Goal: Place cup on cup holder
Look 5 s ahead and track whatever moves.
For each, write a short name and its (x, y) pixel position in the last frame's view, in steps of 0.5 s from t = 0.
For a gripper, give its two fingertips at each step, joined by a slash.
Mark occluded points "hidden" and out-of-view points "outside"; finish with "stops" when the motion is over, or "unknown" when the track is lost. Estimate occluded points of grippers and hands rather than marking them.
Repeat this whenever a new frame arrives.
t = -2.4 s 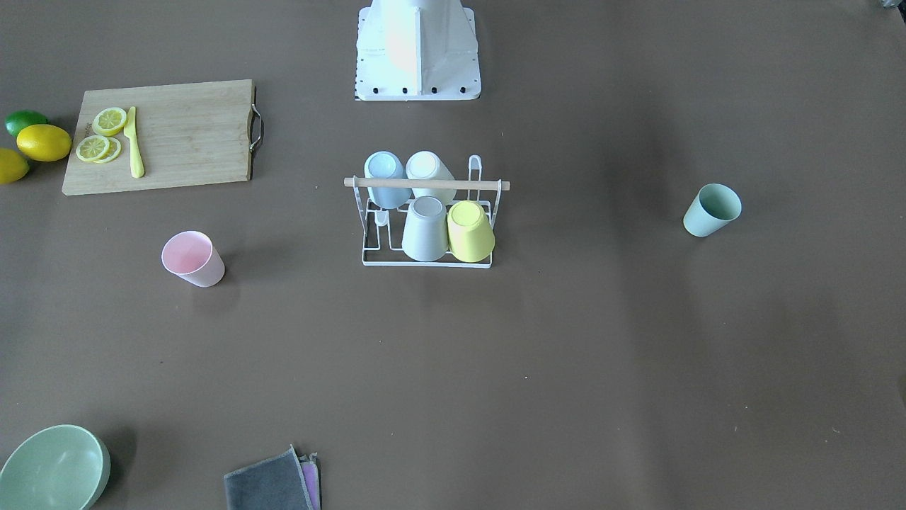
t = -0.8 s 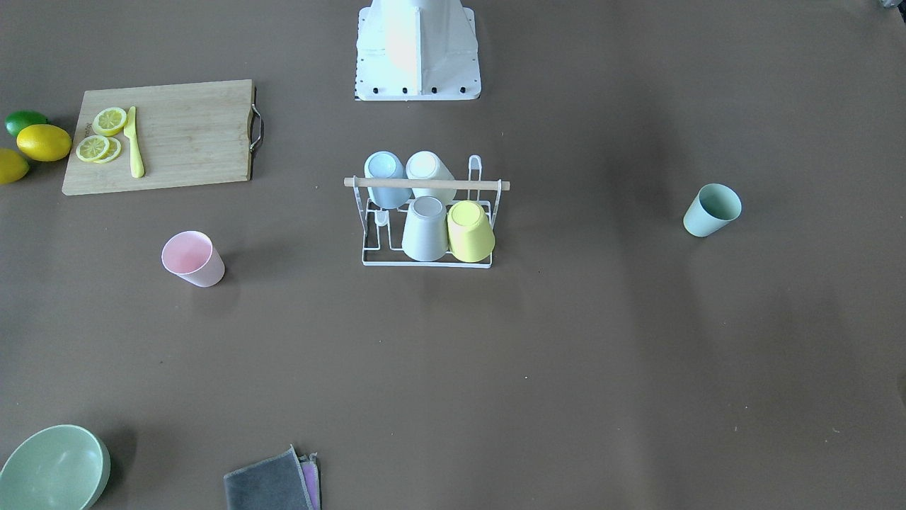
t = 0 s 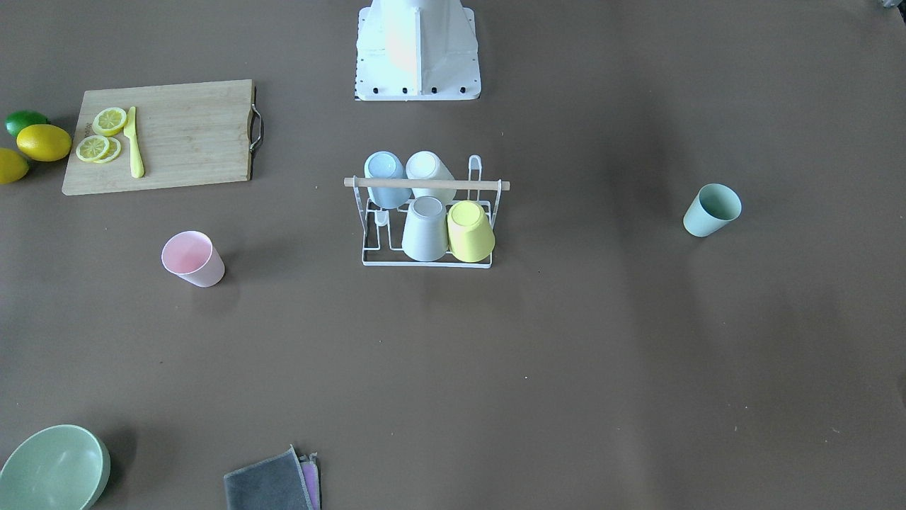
robot's left gripper: outside outside outside outside outside outside outside outside outside/(849, 224) (827, 236)/(768, 234) (787, 256)/(733, 247)
robot's right gripper: outside outside (25, 201)/outside (105, 199)/(43, 236) (149, 217)/(98, 258) (184, 231)/(140, 276) (208, 235)/(172, 281) (214, 241)/(184, 288) (217, 240)/(190, 287) stops

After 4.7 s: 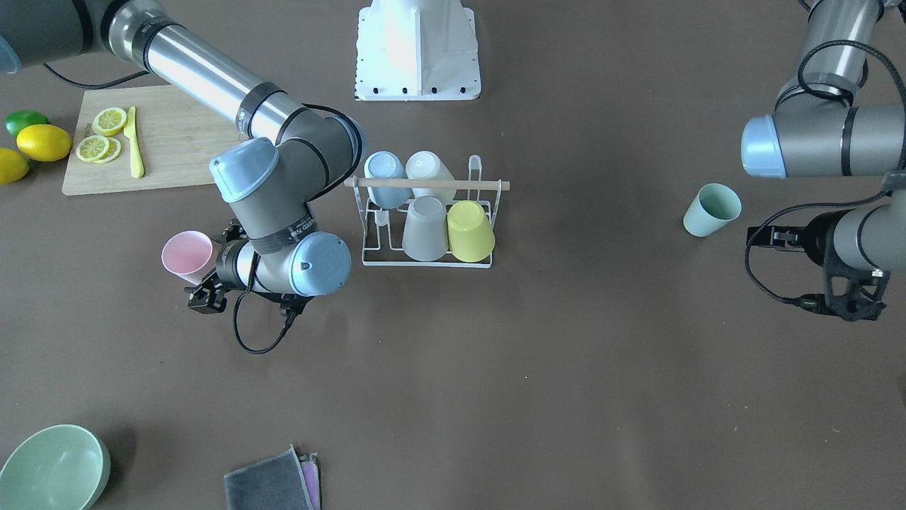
pink cup: (194, 259) (194, 259) (194, 259) (194, 259) (191, 259) (188, 258) (185, 257) (182, 256) stops
robot's left gripper: (809, 245)/(752, 239) (776, 257)/(724, 248) (763, 251)/(713, 245) (751, 246)/(703, 245) (744, 241)/(696, 241) (740, 238)/(693, 238) (738, 234)/(692, 237) (733, 228)/(688, 232) (731, 222)/(687, 225) stops
robot's right gripper: (216, 242)/(192, 290) (217, 242)/(195, 289) (215, 241)/(194, 287) (209, 241)/(189, 288) (205, 241)/(184, 288) (201, 242)/(181, 288) (199, 243)/(178, 289) (194, 242)/(174, 288) stops

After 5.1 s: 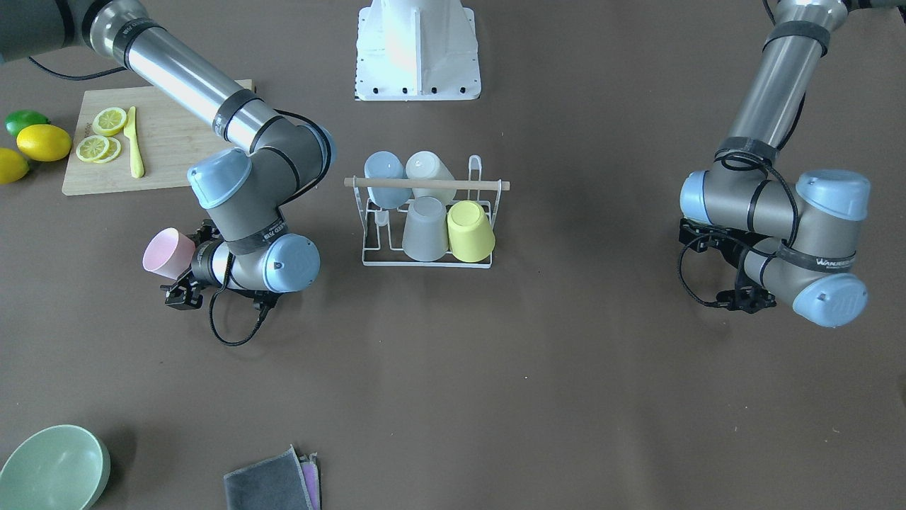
pink cup: (176, 256) (176, 256) (177, 256) (169, 256) (134, 255) (103, 254) (82, 256) (76, 258) (98, 257) (120, 257) (136, 246)
mint green cup: hidden hidden hidden hidden hidden (753, 207) (727, 267) (683, 290) (605, 247) (527, 205) (499, 173)
robot's left gripper: (726, 219)/(683, 222) (723, 217)/(681, 221) (715, 215)/(681, 217) (717, 195)/(686, 196) (745, 193)/(710, 186) (776, 222)/(735, 207) (769, 282)/(726, 262) (694, 338)/(653, 313) (624, 310)/(581, 279) (530, 244)/(496, 208) (477, 192)/(446, 156)
robot's right gripper: (188, 242)/(168, 288) (187, 243)/(167, 286) (187, 246)/(171, 281) (185, 248)/(170, 282) (165, 252)/(148, 287) (116, 242)/(93, 280) (96, 249)/(70, 289) (104, 246)/(80, 289) (125, 236)/(108, 281) (142, 247)/(131, 291) (162, 244)/(144, 288)

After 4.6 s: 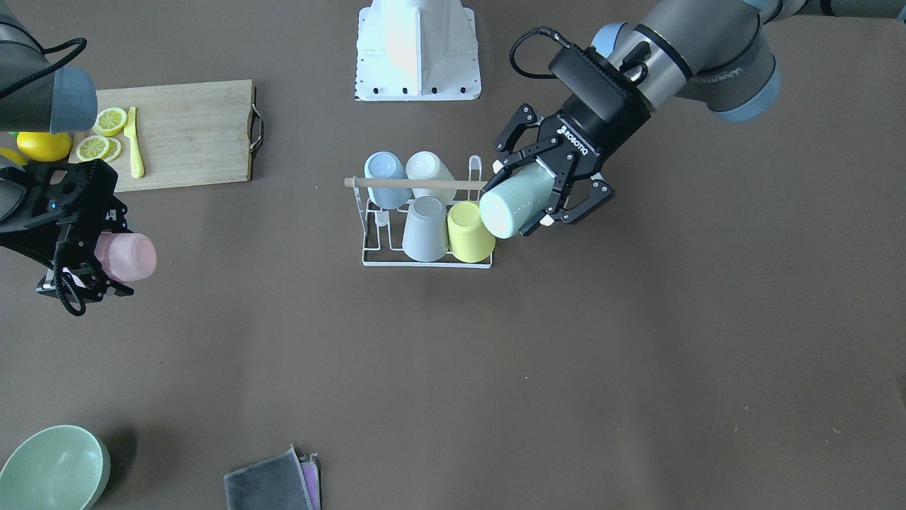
pink cup: (123, 256) (138, 244) (153, 231) (222, 204) (311, 185) (353, 196) (379, 203) (388, 203) stops
mint green cup: (517, 200) (497, 169) (477, 138) (469, 123) (470, 125) (466, 132) (464, 137) (464, 140) (464, 143) stops
robot's left gripper: (518, 236)/(486, 199) (474, 187)/(443, 152) (470, 150)/(437, 117) (477, 143)/(445, 115) (473, 148)/(442, 121) (469, 155)/(439, 129) (468, 159)/(438, 134) (469, 161)/(439, 136) (470, 164)/(439, 139) stops
robot's right gripper: (143, 248)/(132, 292) (166, 242)/(147, 286) (183, 227)/(155, 273) (269, 191)/(243, 236) (360, 157)/(337, 203) (396, 179)/(373, 224) (414, 195)/(393, 236) stops

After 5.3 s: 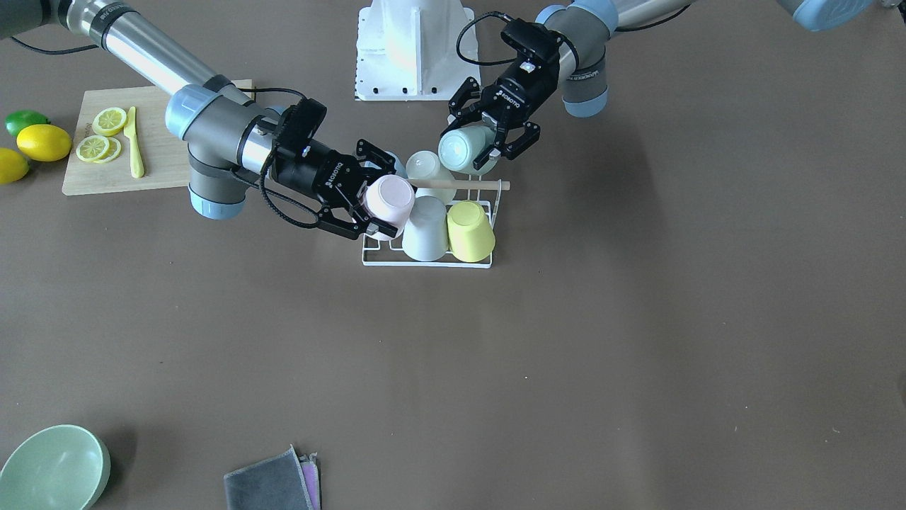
pink cup: (388, 205) (388, 205) (388, 205) (386, 215) (383, 227) (381, 235) stops
mint green cup: (467, 149) (474, 170) stops
robot's left gripper: (471, 168)/(442, 144) (482, 169)/(441, 136) (483, 168)/(441, 134) (483, 159)/(439, 124) (515, 201)/(470, 164) (564, 253)/(519, 211) (646, 282)/(593, 249) (761, 278)/(699, 263) (870, 245)/(807, 243) outside outside
robot's right gripper: (417, 196)/(400, 233) (417, 196)/(400, 232) (417, 195)/(399, 232) (413, 192)/(392, 236) (407, 189)/(383, 238) (409, 189)/(384, 238) (418, 191)/(393, 241) (426, 175)/(400, 227) (395, 164)/(365, 218) (344, 167)/(308, 220) (258, 198)/(219, 248)

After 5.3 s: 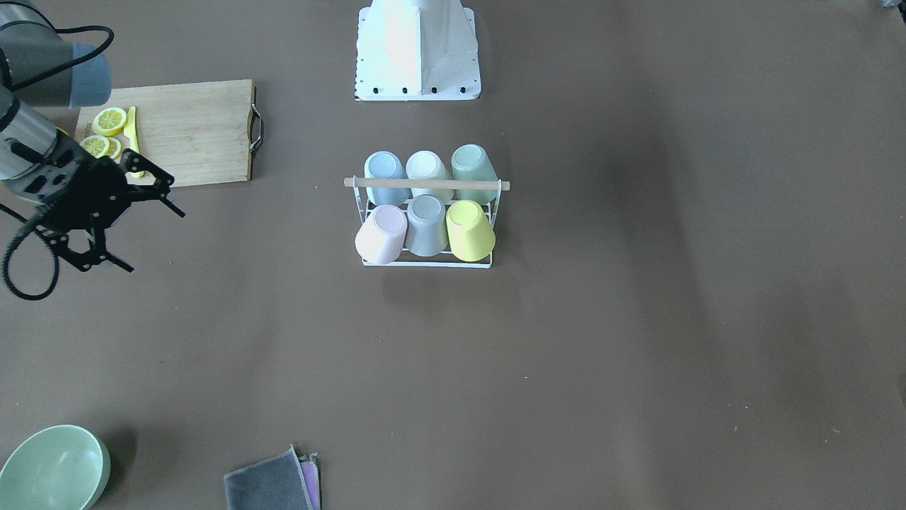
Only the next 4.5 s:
robot's right gripper: (182, 219)/(136, 268) (21, 250)/outside outside outside outside outside stops

